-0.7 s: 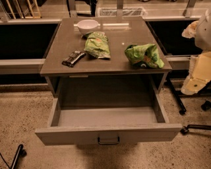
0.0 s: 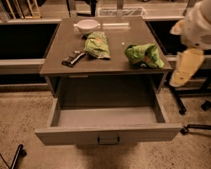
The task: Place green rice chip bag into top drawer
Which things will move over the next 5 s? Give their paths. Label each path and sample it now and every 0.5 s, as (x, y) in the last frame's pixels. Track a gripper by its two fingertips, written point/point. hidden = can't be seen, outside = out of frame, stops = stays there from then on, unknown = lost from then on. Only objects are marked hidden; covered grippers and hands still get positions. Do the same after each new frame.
green rice chip bag: (144, 56) (144, 56) (144, 56) (142, 57) (139, 59) (135, 69) (135, 82) (129, 89) (123, 98) (118, 105) (117, 104)
robot gripper with yellow fingers: (173, 84)/(171, 32) (157, 76)/(155, 34) (140, 67)/(138, 37) (136, 63)/(134, 45) (133, 63)/(131, 48) (129, 74)/(127, 58) (129, 88)/(124, 70) (124, 94)/(119, 78) (117, 101)/(113, 88) (111, 107)/(109, 95) (110, 106)/(108, 95)

